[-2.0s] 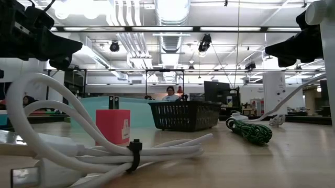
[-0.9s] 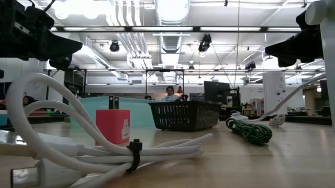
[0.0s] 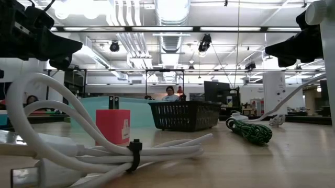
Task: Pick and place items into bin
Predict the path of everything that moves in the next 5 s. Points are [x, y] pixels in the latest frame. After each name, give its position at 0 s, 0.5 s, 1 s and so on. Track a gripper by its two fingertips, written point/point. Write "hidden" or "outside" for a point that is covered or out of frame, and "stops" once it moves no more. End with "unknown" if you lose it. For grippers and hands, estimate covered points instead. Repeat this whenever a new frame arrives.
robot's left gripper: [81, 52]/[81, 52] [85, 42]/[85, 42] [89, 36]/[85, 30] [96, 25]/[91, 17] [102, 27]/[98, 19] [105, 30]/[102, 22] stops
robot's right gripper: [261, 63]/[261, 63] [260, 44]/[260, 44] [260, 32]/[259, 33] [264, 9]/[261, 14] [248, 0]/[247, 6] outside/[246, 3] outside/[242, 3] [229, 9]/[231, 10] [220, 25]/[221, 26] [214, 34]/[215, 34] [205, 45]/[206, 44]

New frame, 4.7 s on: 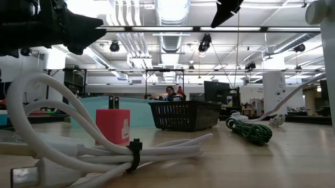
robot's left gripper: [107, 30]/[104, 23] [108, 31]/[104, 23] [108, 31]/[105, 23] [108, 31]/[105, 24] [108, 31]/[105, 24] [108, 30]/[105, 22] [108, 30]/[105, 23] [108, 30]/[105, 23] [110, 36]/[107, 30] stops
robot's right gripper: [211, 37]/[212, 36] [202, 49]/[202, 48] [200, 59]/[197, 56] [203, 68]/[198, 64] [200, 64]/[207, 66] [209, 85]/[216, 87] [206, 82]/[213, 85] [218, 71]/[213, 71] [223, 77]/[217, 76] [224, 80]/[217, 81] [221, 63]/[219, 64]

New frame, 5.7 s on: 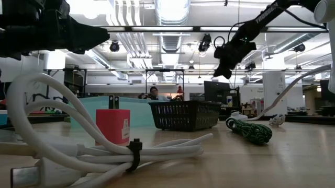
white desk fan with cord: [332, 55] [330, 61] [327, 68] [323, 74] [316, 80] [312, 83] [309, 84] stops
robot's right gripper: [213, 81]/[213, 82] [217, 88]/[216, 89] [216, 95]/[214, 94] [218, 104]/[215, 104] [219, 106]/[216, 106] [220, 106]/[216, 106] [218, 104]/[215, 104] [217, 101]/[213, 102] [215, 95]/[213, 97] [205, 82]/[205, 84] [216, 90]/[212, 91]

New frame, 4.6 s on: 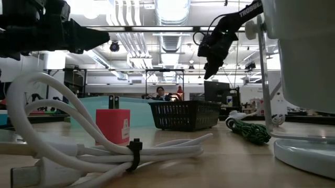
robot's right gripper: [206, 83]/[205, 85] [217, 90]/[212, 91] [214, 87]/[211, 88] [207, 78]/[205, 81] [204, 67]/[202, 71] [187, 70]/[188, 72] [185, 72]/[189, 74] [179, 77]/[188, 80] [190, 75]/[199, 79] [200, 73]/[207, 76] [200, 73]/[204, 73]

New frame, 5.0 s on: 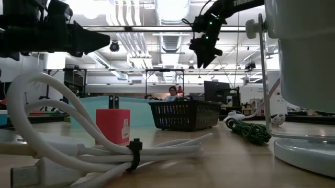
robot's left gripper: [111, 42]/[110, 39] [101, 57]/[107, 48] [99, 58]/[105, 47] [96, 61]/[103, 50] [94, 61]/[101, 50] [94, 61]/[101, 51] [94, 62]/[101, 51] [94, 62]/[101, 51] [94, 63]/[101, 53] stops
robot's right gripper: [200, 73]/[204, 73] [204, 72]/[206, 74] [210, 69]/[210, 72] [217, 81]/[215, 83] [221, 84]/[221, 85] [223, 85]/[223, 85] [222, 91]/[221, 92] [236, 92]/[229, 95] [275, 101]/[266, 104] [276, 118]/[265, 119] [281, 129]/[271, 129]

